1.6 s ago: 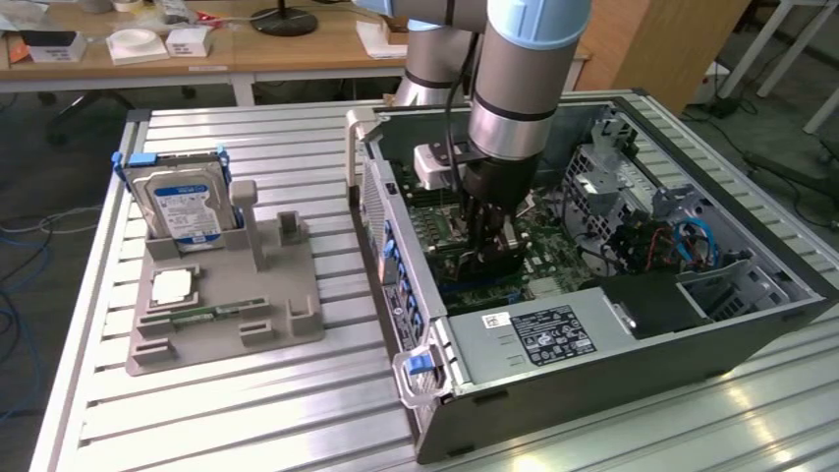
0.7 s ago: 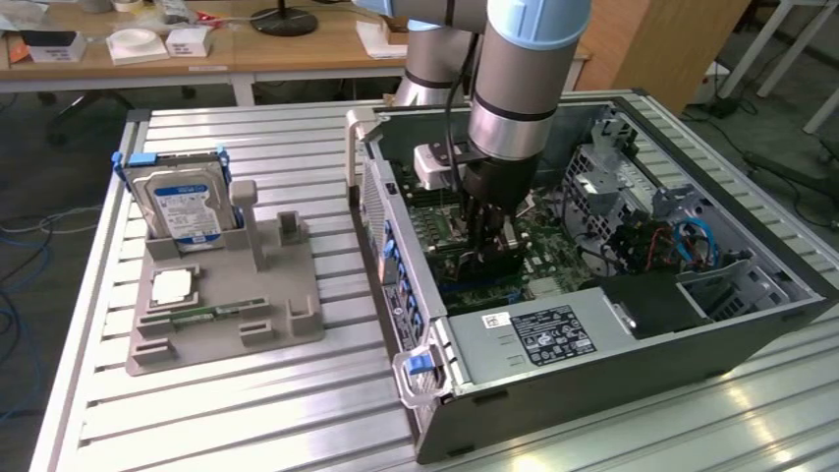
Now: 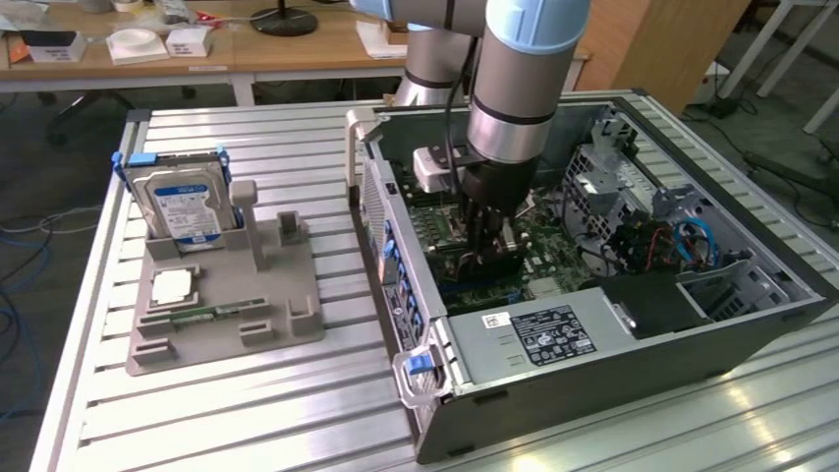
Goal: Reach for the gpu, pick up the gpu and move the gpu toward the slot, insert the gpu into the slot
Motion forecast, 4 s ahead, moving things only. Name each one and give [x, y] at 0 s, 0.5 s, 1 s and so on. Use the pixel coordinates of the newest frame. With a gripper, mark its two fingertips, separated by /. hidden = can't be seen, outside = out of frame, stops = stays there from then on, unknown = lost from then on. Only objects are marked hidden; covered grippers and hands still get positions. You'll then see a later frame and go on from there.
gripper: [472, 261]/[476, 270] [472, 261]/[476, 271] [472, 261]/[476, 271] [471, 261]/[476, 271] [471, 256]/[478, 270] [474, 247]/[481, 261] [476, 244]/[482, 257] [479, 251]/[479, 251] [479, 251]/[479, 251]

